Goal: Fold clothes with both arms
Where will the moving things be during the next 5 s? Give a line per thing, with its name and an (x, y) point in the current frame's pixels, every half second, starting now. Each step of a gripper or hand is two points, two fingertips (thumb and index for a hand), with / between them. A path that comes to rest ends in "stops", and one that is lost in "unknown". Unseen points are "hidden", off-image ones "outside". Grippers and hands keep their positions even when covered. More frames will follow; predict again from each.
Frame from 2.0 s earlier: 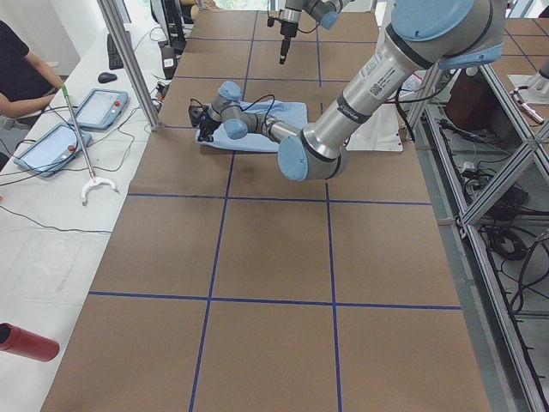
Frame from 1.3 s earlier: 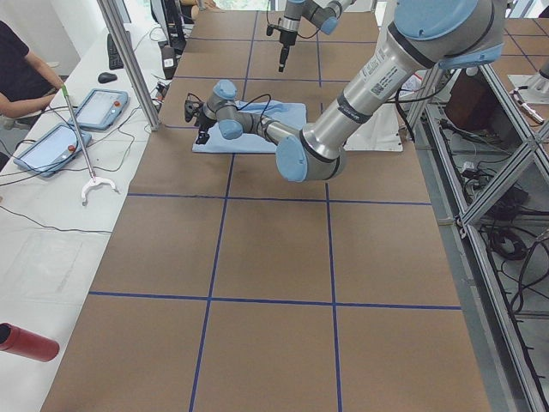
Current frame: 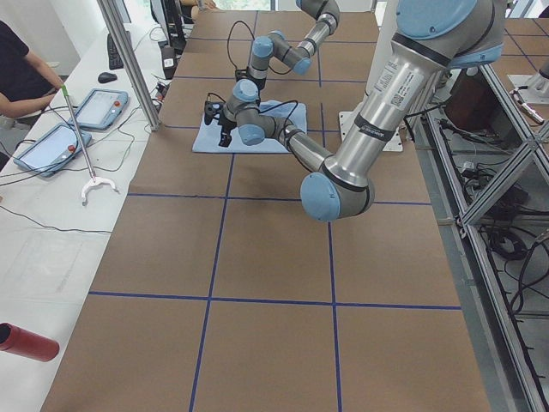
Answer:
robot's left gripper: (221, 145)/(220, 126) (221, 146)/(220, 127) (221, 146)/(220, 127) (221, 145)/(221, 126) (221, 145)/(221, 126) (221, 145)/(221, 126) (221, 144)/(220, 125) (222, 143)/(221, 125) (222, 143)/(222, 124) (250, 145)/(246, 126) (299, 148)/(288, 133)
robot's right gripper: (254, 112)/(252, 102) (252, 114)/(251, 107) (252, 115)/(250, 108) (252, 113)/(251, 110) (251, 112)/(251, 109) (251, 109)/(251, 109) (251, 105)/(251, 105) (251, 96)/(251, 95) (249, 98)/(247, 89) (257, 91)/(255, 82) (268, 83)/(268, 76)

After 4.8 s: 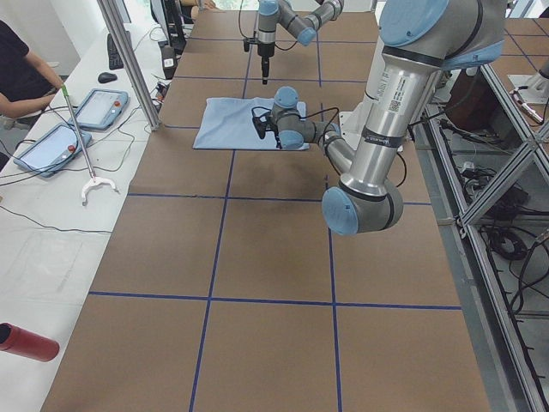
robot's left gripper: (278, 147)/(270, 129) (312, 147)/(300, 135) (309, 149)/(297, 138) (306, 152)/(295, 141) (307, 151)/(296, 141) (307, 150)/(297, 141) (305, 148)/(299, 142) (304, 146)/(301, 143) (308, 147)/(308, 146) (312, 140)/(312, 139) (315, 135)/(314, 135)
robot's right gripper: (265, 85)/(264, 77) (268, 84)/(269, 76) (268, 84)/(268, 77) (268, 84)/(268, 77) (268, 85)/(269, 77) (268, 85)/(269, 77) (268, 85)/(269, 77) (268, 85)/(269, 77) (269, 85)/(270, 77) (278, 91)/(283, 84) (295, 102)/(302, 94)

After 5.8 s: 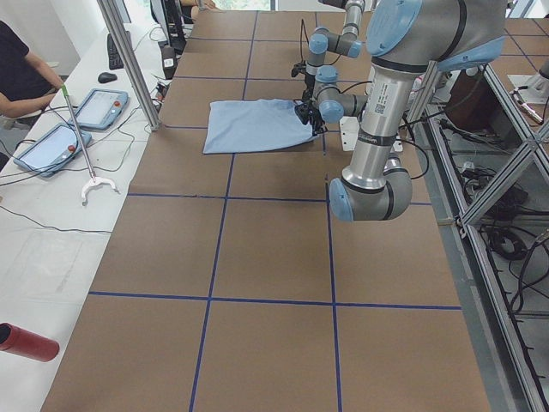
light blue cloth: (259, 125) (259, 125) (259, 125) (259, 125) (259, 125) (259, 125) (259, 125) (259, 125) (262, 126) (268, 127) (275, 127)
person's hand: outside outside outside outside outside (37, 57)/(41, 58) (29, 54)/(33, 55) stops
robot's left gripper: (314, 135)/(314, 135) (314, 135)/(314, 135) (314, 135)/(314, 135) (314, 135)/(314, 135) (314, 135)/(314, 135) (314, 135)/(314, 135) (314, 135)/(314, 135) (314, 135)/(314, 135) (314, 135)/(314, 135) (315, 134)/(315, 134) (330, 128)/(329, 128)
robot's right gripper: (306, 108)/(312, 99) (304, 108)/(310, 98) (303, 108)/(309, 99) (302, 109)/(307, 99) (300, 110)/(305, 100) (299, 110)/(304, 100) (299, 110)/(304, 101) (300, 109)/(302, 104) (300, 106)/(300, 106) (299, 105)/(299, 105) (309, 99)/(309, 99)

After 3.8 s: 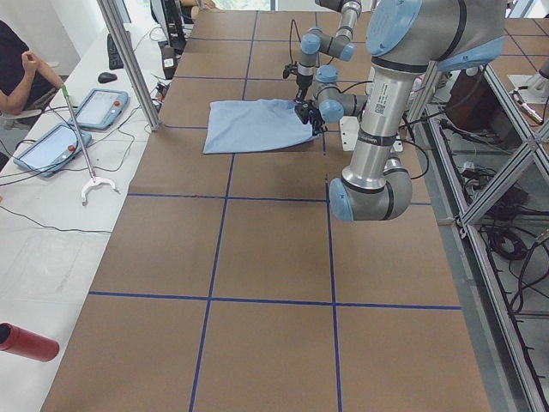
light blue cloth: (259, 125) (265, 126) (272, 127) (278, 128) (272, 129) (265, 130) (259, 131) stops
robot's left gripper: (314, 135)/(314, 135) (315, 135)/(314, 135) (322, 130)/(321, 129) (337, 127)/(337, 126) (322, 124)/(322, 123) (289, 128)/(289, 127) (257, 134)/(256, 134) (216, 155)/(213, 145) (217, 157)/(214, 140) (212, 169)/(212, 151) (208, 175)/(209, 157)
robot's right gripper: (300, 107)/(300, 106) (299, 106)/(299, 106) (303, 102)/(303, 101) (315, 98)/(315, 98) (296, 94)/(296, 94) (266, 96)/(266, 96) (245, 104)/(245, 104) (224, 102)/(228, 99) (221, 97)/(229, 89) (244, 110)/(248, 99) (257, 124)/(256, 110)

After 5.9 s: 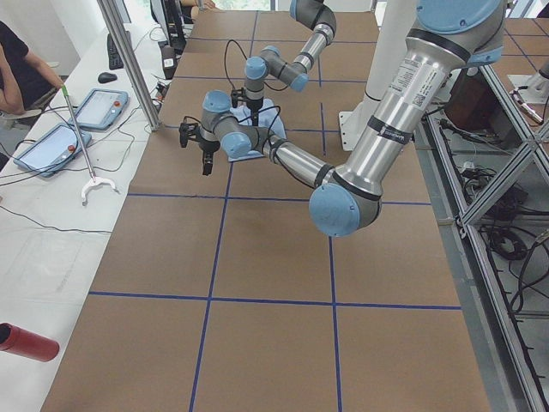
robot's right gripper: (255, 131)/(254, 117) (255, 131)/(254, 117) (260, 132)/(258, 119) (253, 131)/(251, 118) (238, 131)/(237, 118) (216, 123)/(216, 110) (217, 113)/(218, 101) (230, 111)/(236, 99) (233, 114)/(236, 108) (236, 116)/(239, 111) (238, 116)/(241, 112)

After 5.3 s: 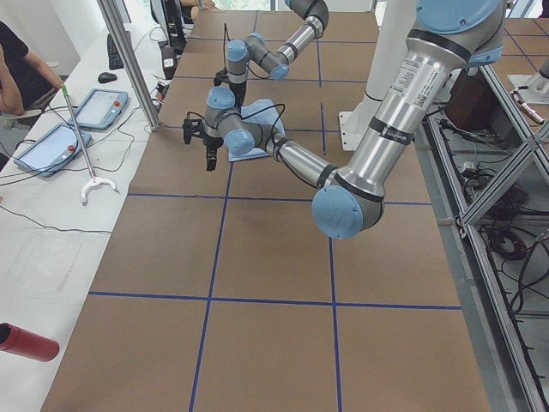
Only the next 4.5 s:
robot's left gripper: (209, 170)/(209, 151) (209, 169)/(209, 150) (209, 167)/(209, 148) (210, 167)/(210, 148) (224, 159)/(223, 140) (227, 153)/(226, 136) (234, 151)/(232, 139) (234, 151)/(233, 142) (233, 152)/(232, 144) (233, 151)/(232, 147)
robot's right gripper: (239, 114)/(239, 113) (236, 111)/(237, 111) (226, 111)/(226, 110) (217, 111)/(223, 103) (208, 95)/(215, 86) (210, 74)/(216, 65) (214, 63)/(219, 54) stops

